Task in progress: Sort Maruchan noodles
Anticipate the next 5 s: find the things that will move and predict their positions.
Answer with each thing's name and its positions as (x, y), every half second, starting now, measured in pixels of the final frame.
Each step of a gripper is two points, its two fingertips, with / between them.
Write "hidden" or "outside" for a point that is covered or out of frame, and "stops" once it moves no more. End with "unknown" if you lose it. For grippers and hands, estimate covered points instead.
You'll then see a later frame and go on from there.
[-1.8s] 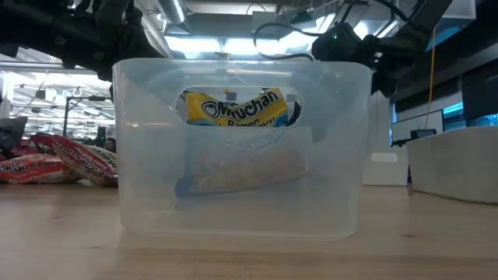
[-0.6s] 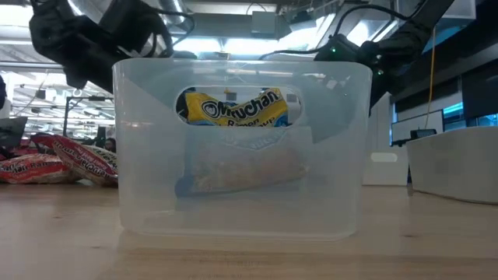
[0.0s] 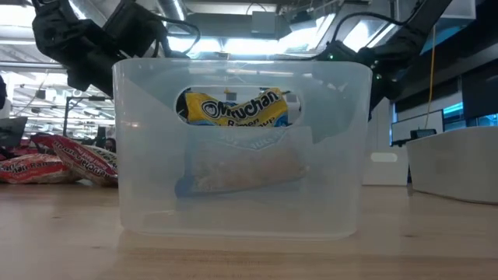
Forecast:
blue and yellow ramen packet: hidden hidden hidden hidden hidden hidden hidden (251, 101) (266, 50) (258, 45) (247, 94)
robot's left gripper: (209, 145)/(214, 137) (196, 162)/(201, 155) (200, 176)/(206, 169) (206, 177)/(212, 171) (207, 176)/(213, 170) (207, 175)/(213, 170) (200, 135)/(205, 129) (202, 101)/(205, 92) (192, 91)/(194, 80) (182, 82)/(183, 69) (182, 82)/(183, 69)
robot's right gripper: (292, 151)/(303, 171) (289, 163)/(302, 184) (270, 164)/(283, 188) (262, 158)/(274, 183) (258, 160)/(271, 184) (255, 163)/(259, 171) (258, 143)/(261, 148) (268, 94)/(270, 99) (286, 29)/(286, 37) (291, 13)/(292, 23) (276, 66)/(279, 73)

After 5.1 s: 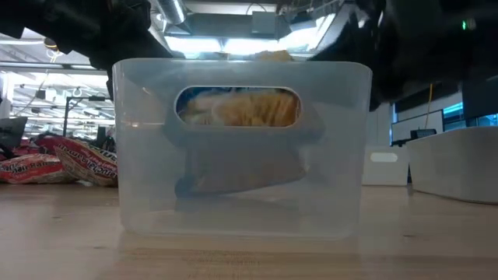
clear plastic bin: (241, 148) (247, 149) (244, 150) (240, 151) (237, 152) (237, 152) (236, 152) (235, 151) (232, 151) (221, 153) (225, 152)
blue and yellow ramen packet: (240, 144) (241, 150) hidden hidden hidden hidden hidden hidden (226, 153) (222, 156) hidden
blue and yellow ramen packet: (244, 107) (245, 151) (242, 152) (238, 153) (236, 153) (236, 153) (235, 155) (233, 162) (230, 164) (223, 151) (226, 154)
robot's left gripper: (182, 82)/(183, 69) (182, 81)/(184, 69) (182, 81)/(184, 68) (182, 81)/(184, 68) (187, 81)/(189, 70) (193, 129)/(198, 126) (210, 159)/(214, 157) (217, 154)/(220, 149) (218, 152)/(221, 147) stops
robot's right gripper: (275, 79)/(279, 85) (275, 120)/(280, 122) (270, 116)/(278, 114) (270, 92)/(285, 91) (289, 15)/(282, 35) (262, 62)/(258, 68) (236, 136)/(236, 137) (243, 158)/(243, 158) (234, 184)/(234, 184) (226, 161)/(226, 161) (233, 173)/(233, 173)

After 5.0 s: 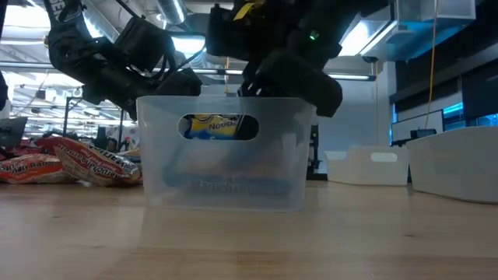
clear plastic bin: (225, 152) (219, 152) (229, 152) (239, 152) stops
blue and yellow ramen packet: (226, 154) (225, 152) (231, 153) (237, 154) stops
robot's left gripper: (219, 151)/(220, 145) (220, 147)/(220, 139) (219, 151)/(220, 146) (218, 145)/(219, 139) (216, 100)/(217, 94) (195, 114)/(201, 111) (149, 128)/(157, 130) (141, 143)/(150, 143) (139, 156)/(146, 158) (144, 156)/(144, 156) (168, 146)/(168, 146)
robot's right gripper: (233, 173)/(233, 173) (230, 166)/(230, 166) (226, 174)/(226, 174) (252, 50)/(244, 64) (321, 77)/(313, 80) (327, 132)/(325, 126) (312, 134)/(313, 132) (307, 138)/(309, 136) (305, 135)/(307, 135) stops

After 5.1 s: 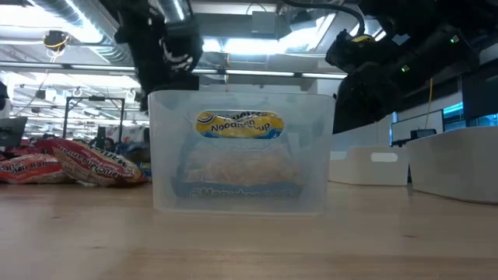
blue and yellow ramen packet: hidden (171, 162) (171, 162) (171, 162) (171, 162) (170, 162) (168, 164) (170, 165) (176, 161) (184, 154) (187, 150)
robot's left gripper: (174, 140)/(174, 140) (188, 122)/(190, 121) (190, 135)/(195, 131) (188, 161)/(192, 155) (190, 160)/(193, 154) (188, 166)/(192, 160) (186, 179)/(187, 172) (188, 177)/(188, 177) (193, 153)/(193, 153) (199, 127)/(199, 127) (200, 127)/(200, 127)
robot's right gripper: (304, 132)/(305, 133) (303, 131)/(303, 132) (302, 130)/(303, 131) (300, 126)/(301, 128) (300, 132)/(301, 133) (296, 134)/(297, 135) (296, 135)/(297, 136) (295, 134)/(297, 134) (295, 133)/(296, 133) (287, 109)/(290, 112) (284, 97)/(291, 96)

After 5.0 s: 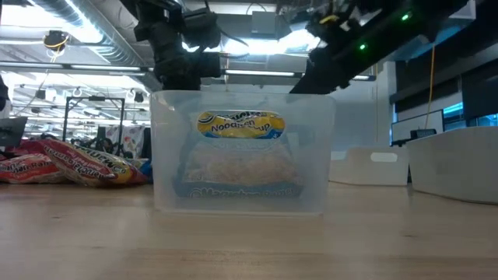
clear plastic bin: (243, 152) (243, 152) (243, 152) (243, 152) (243, 152) (243, 152) (247, 152) (254, 152) (258, 152) (253, 152) (253, 152)
blue and yellow ramen packet: (240, 154) (240, 154) (240, 154) (240, 154) (240, 154) (240, 154) (242, 155) (247, 155) (251, 156) hidden hidden
blue and yellow ramen packet: (187, 150) hidden hidden hidden (227, 114) (247, 22) (247, 55) (255, 75) (255, 132) (249, 149) (249, 149)
robot's left gripper: (200, 127)/(200, 127) (206, 125)/(206, 125) (210, 123)/(210, 123) (210, 121)/(210, 120) (202, 62)/(202, 57) (191, 68)/(190, 60) (188, 57)/(186, 47) (187, 54)/(186, 43) (189, 56)/(188, 47) (189, 56)/(188, 47) (191, 84)/(196, 77)
robot's right gripper: (284, 97)/(291, 96) (238, 107)/(249, 118) (200, 126)/(210, 137) (206, 132)/(208, 134) (231, 94)/(233, 96) outside (255, 21)/(252, 31) (269, 47)/(265, 54) (266, 104)/(261, 109) (264, 94)/(260, 103) (327, 46)/(304, 60)

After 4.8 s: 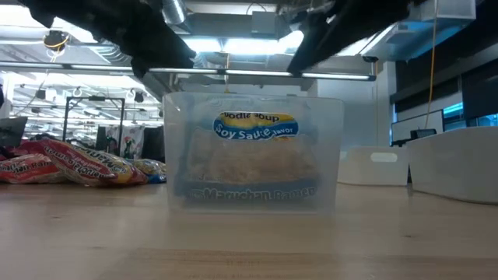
blue and yellow ramen packet: (140, 171) (140, 171) (140, 171) (140, 171) (140, 171) (140, 171) (141, 172) (143, 172) (147, 172) (152, 172) (155, 169)
robot's left gripper: (194, 64)/(196, 56) (183, 95)/(189, 94) (145, 139)/(155, 136) (135, 157)/(145, 151) (129, 156)/(140, 154) (135, 156)/(146, 152) (134, 168)/(151, 155) (127, 178)/(144, 166) (150, 173)/(162, 157) (159, 170)/(163, 164) (164, 166)/(165, 166)
robot's right gripper: (316, 48)/(291, 65) (341, 64)/(323, 84) (357, 83)/(339, 104) (359, 89)/(339, 107) (360, 90)/(339, 106) stops

